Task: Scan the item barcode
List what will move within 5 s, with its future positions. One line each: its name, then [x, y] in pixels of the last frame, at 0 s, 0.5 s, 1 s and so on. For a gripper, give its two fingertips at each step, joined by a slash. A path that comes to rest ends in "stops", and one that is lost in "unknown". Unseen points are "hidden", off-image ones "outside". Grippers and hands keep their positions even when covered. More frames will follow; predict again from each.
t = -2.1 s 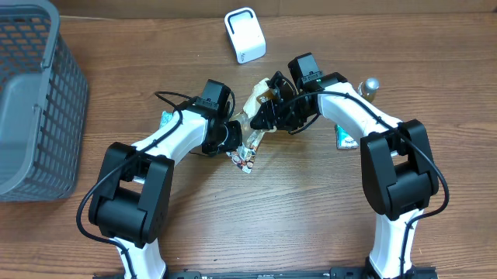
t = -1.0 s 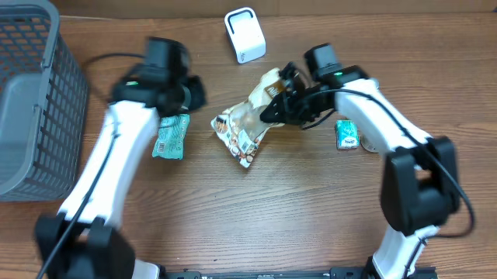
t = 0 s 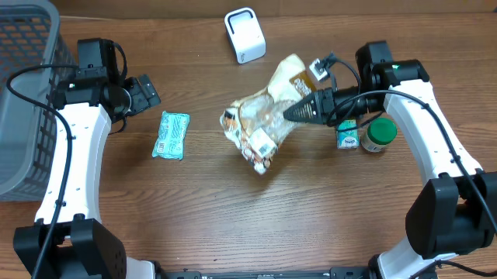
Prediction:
beige and clear snack pouch: [266, 115] hidden hidden [224, 2] [223, 2] [226, 2] [241, 36] [263, 93] [285, 126] [291, 126] [295, 130]
robot's right gripper: [287, 113]/[289, 113] [272, 45]/[280, 42] outside [247, 13]/[251, 6] [243, 25]/[246, 19] [242, 35]/[248, 30] [246, 26]/[253, 23] [274, 102]/[280, 100] [292, 123]/[298, 121] [279, 116]/[314, 106] [289, 102]/[325, 99]

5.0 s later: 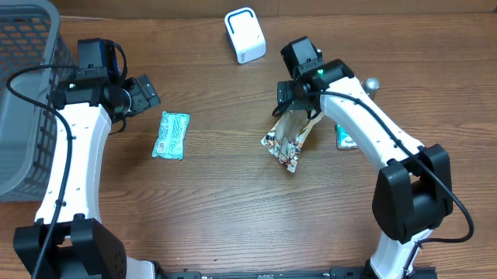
beige and clear snack pouch: [295, 130] [295, 138] [297, 140] [296, 140] [295, 141] [294, 142] [294, 141] [294, 141] [294, 141] [294, 141] [299, 140]
robot's right gripper: [289, 102]/[325, 99] [287, 108]/[323, 102] [290, 88]/[332, 82] [279, 98]/[281, 98] [277, 135]/[279, 136] [287, 143]/[295, 144] [282, 141]/[292, 142] [277, 137]/[278, 137] [277, 135]/[279, 136] [280, 137]/[280, 137] [293, 148]/[295, 148]

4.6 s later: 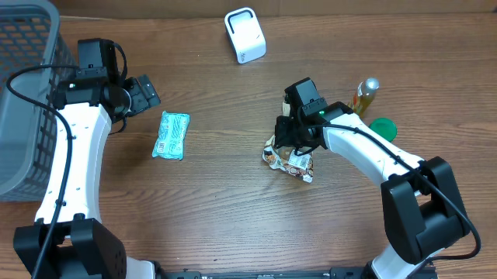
beige and clear snack pouch: [294, 141] [300, 139] [307, 136] stops
teal wipes packet: [171, 136] [171, 136] [171, 136] [171, 136] [171, 136] [175, 135] [196, 132] [212, 125] [212, 125] [214, 127] [220, 134]
robot's left gripper: [115, 115]/[151, 96] [115, 115]/[151, 96] [115, 115]/[151, 96] [115, 115]/[151, 96] [142, 111]/[144, 110] [155, 133]/[155, 133] [185, 139]/[185, 139] [204, 151]/[204, 151] [195, 92]/[195, 92] [204, 104]/[204, 104] [203, 134]/[204, 134]
robot's right gripper: [281, 138]/[281, 138] [298, 150]/[302, 150] [281, 116]/[294, 118] [252, 93]/[286, 99] stops

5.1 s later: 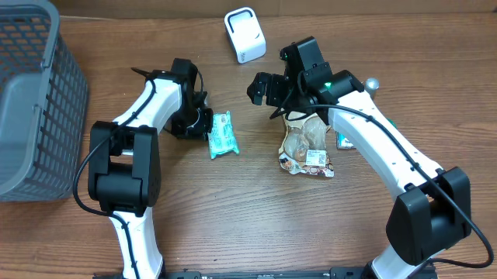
robot's left gripper: [206, 138]/[206, 138] [211, 145]/[211, 145] [209, 127]/[209, 127] [206, 126]/[206, 126] [213, 133]/[213, 133] [211, 122]/[211, 122] [208, 119]/[208, 119] [206, 128]/[206, 128] [208, 115]/[208, 115] [207, 118]/[207, 118] [209, 119]/[209, 119]

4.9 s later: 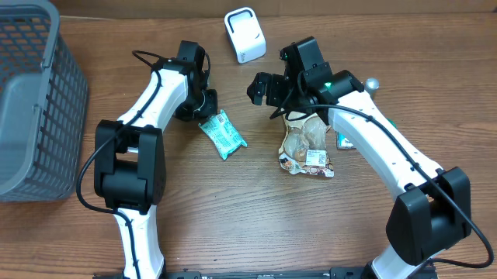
teal wipes packet: [224, 135] [229, 141] [230, 141] [231, 142] [231, 142] [231, 142] [231, 142] [231, 142] [231, 142] [233, 140] [236, 122]
robot's left gripper: [208, 117]/[208, 116] [208, 140]/[208, 140] [218, 127]/[218, 127] [223, 123]/[224, 123] [220, 126]/[220, 126] [222, 133]/[222, 133] [222, 134]/[223, 134] [222, 134]/[223, 134] [222, 134]/[223, 134] [223, 134]/[223, 134] [192, 71]/[203, 67]
robot's right gripper: [252, 93]/[285, 99] [252, 93]/[286, 99] [252, 93]/[286, 99] [252, 93]/[285, 99] [252, 93]/[285, 99] [253, 104]/[285, 110] [252, 131]/[273, 135] [245, 140]/[260, 144] [239, 145]/[246, 148] [246, 143]/[247, 143] [249, 131]/[249, 131]

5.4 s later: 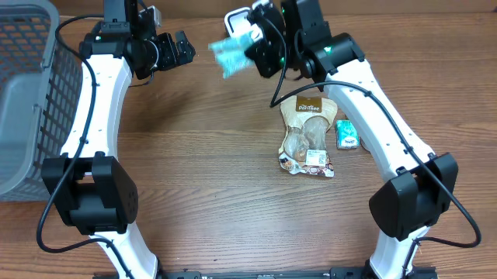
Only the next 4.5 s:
teal wipes packet: [235, 53] [237, 12] [244, 19] [242, 33] [242, 34] [245, 25] [257, 40] [275, 124] [277, 153] [270, 156]
robot's right gripper: [251, 52]/[252, 52] [254, 21]/[254, 20] [259, 22]/[259, 22] [250, 41]/[250, 41] [250, 49]/[250, 49] [251, 43]/[251, 42] [264, 17]/[264, 17] [284, 121]/[284, 121] [283, 148]/[285, 147] [273, 150]/[296, 139]

